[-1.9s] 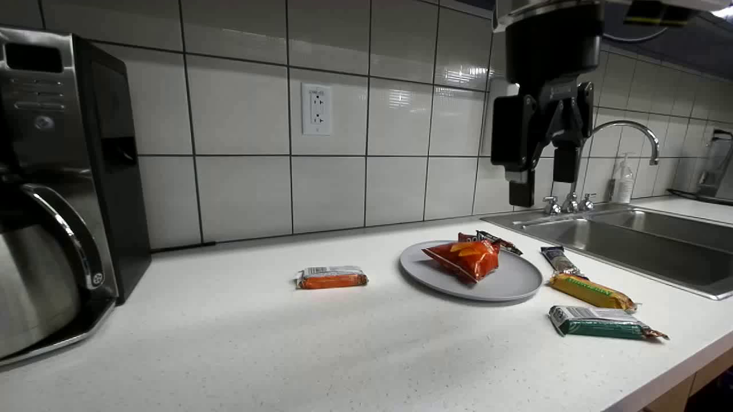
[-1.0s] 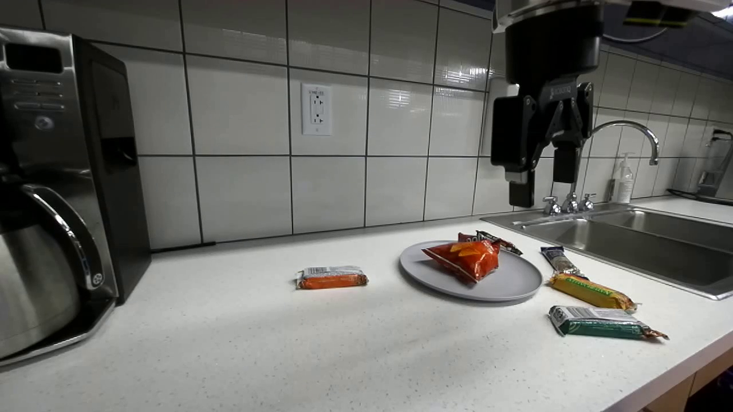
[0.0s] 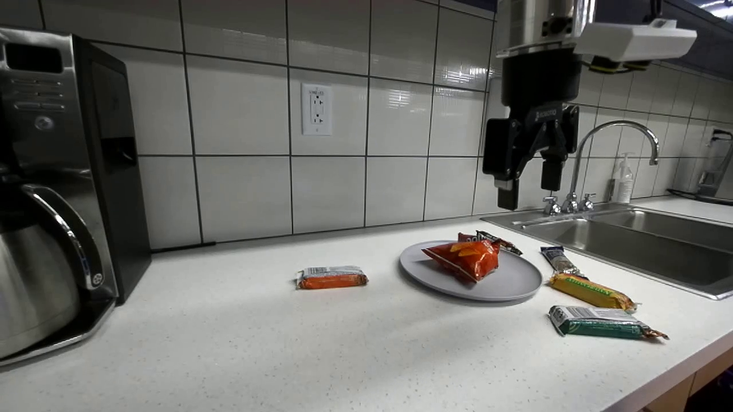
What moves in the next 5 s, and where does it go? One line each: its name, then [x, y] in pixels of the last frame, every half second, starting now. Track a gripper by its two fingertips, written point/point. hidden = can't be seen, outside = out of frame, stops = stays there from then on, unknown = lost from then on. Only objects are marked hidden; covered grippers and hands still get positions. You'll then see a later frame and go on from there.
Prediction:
red Doritos chip bag: [466, 260] [466, 260] [466, 260] [466, 260] [466, 260] [466, 260] [467, 259] [474, 258] [474, 252] [471, 238] [462, 231]
gripper: [545, 189]/[509, 207] [529, 200]/[491, 213] [517, 207]/[475, 215] [512, 214]/[471, 222] [509, 224]/[468, 229] [508, 229]/[468, 234] [502, 236]/[477, 239] [491, 238]/[489, 239] [486, 236]/[486, 236] [476, 213]/[475, 213] [469, 202]/[469, 202]

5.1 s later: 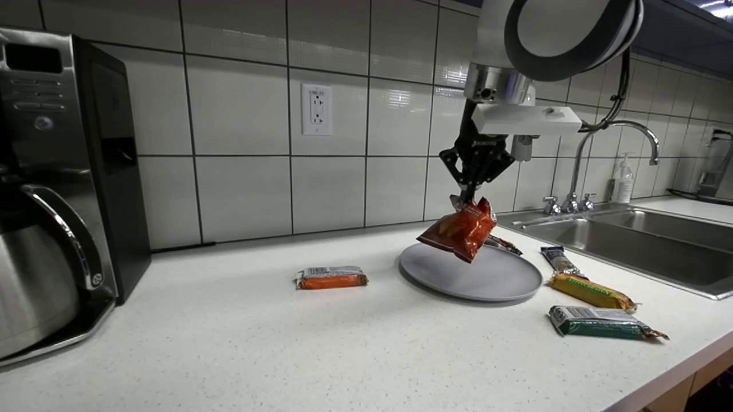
red Doritos chip bag: [459, 230] [439, 232] [412, 252] [392, 285] [392, 326] [389, 339] stops
gripper: [465, 201]/[465, 201] [445, 197]/[444, 197] [418, 212]/[418, 212] [397, 238]/[397, 238] [399, 276]/[399, 276] [404, 291]/[398, 292] [410, 272]/[376, 280] [430, 246]/[386, 261] [440, 238]/[397, 254] [440, 238]/[397, 254] [438, 245]/[385, 258]

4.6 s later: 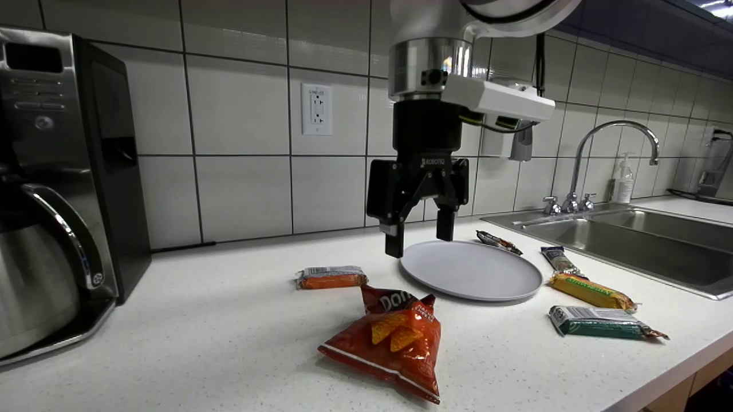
gripper: [440, 239]/[397, 255] [435, 248]/[380, 260] [418, 255]/[353, 261] [409, 252]/[349, 250] [396, 261]/[345, 249] [379, 272]/[339, 253] [364, 275]/[332, 252] [356, 279]/[331, 255] [352, 284]/[330, 258] [340, 281]/[322, 254] [335, 283]/[323, 260]

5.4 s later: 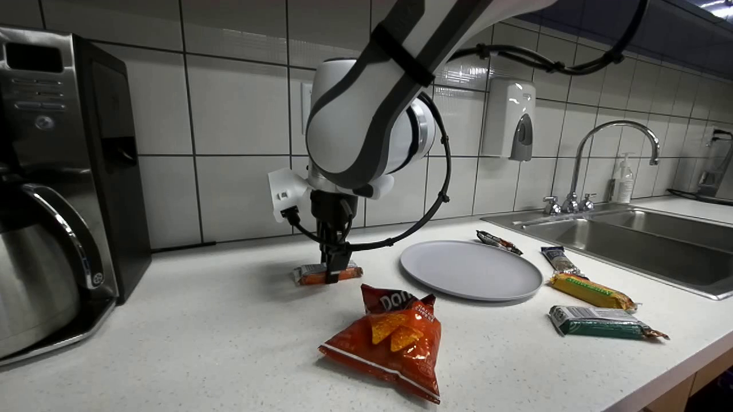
orange and white snack bar: [328, 274] [321, 274] [334, 269] [347, 265] [383, 260] [420, 254] [438, 256] [447, 261] [452, 274] stops
gripper: [332, 280]/[325, 268] [327, 280]/[320, 267] [327, 272]/[317, 261] [354, 271]/[341, 261] [391, 266]/[377, 259] [429, 260]/[414, 253] [453, 258]/[437, 252] [455, 266]/[439, 259] [462, 271]/[435, 259] [465, 262]/[424, 248] [486, 254]/[436, 245]

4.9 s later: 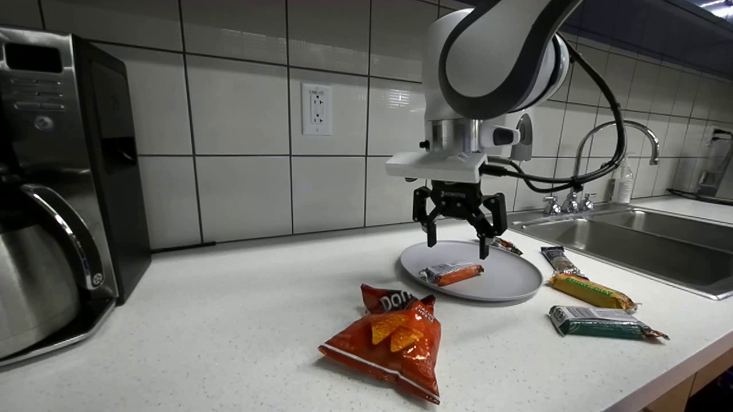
gripper: [481, 256]/[432, 246] [519, 243]/[465, 241] [528, 242]/[473, 240] [528, 242]/[473, 240] [529, 243]/[473, 241] [538, 234]/[486, 234] [540, 232]/[492, 230] [541, 230]/[496, 226] [546, 227]/[506, 225] [544, 231]/[506, 226] [536, 236]/[500, 232]

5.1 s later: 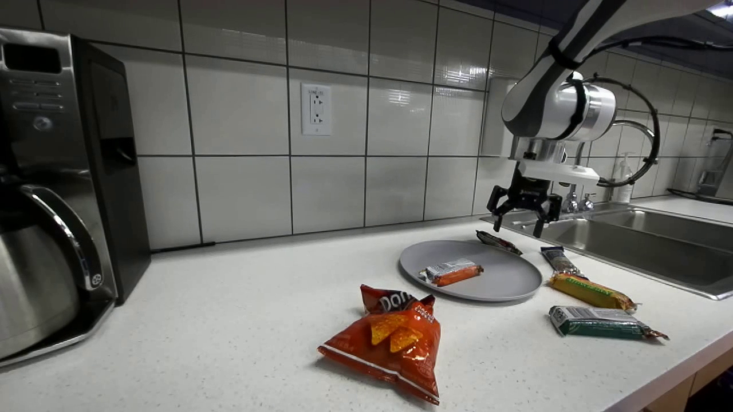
dark brown candy bar: [498, 243] [498, 243] [498, 243] [498, 242] [497, 242] [493, 225] [482, 207] [465, 211] [450, 220] [437, 230] [431, 242]
gripper: [535, 236]/[498, 232] [525, 238]/[490, 234] [515, 242]/[481, 238] [512, 246]/[481, 243] [502, 248]/[491, 247] [497, 231]/[490, 230] [485, 211]/[478, 210] [468, 215]/[460, 214] [454, 223]/[447, 221] [444, 234]/[436, 232] [438, 247]/[430, 244]

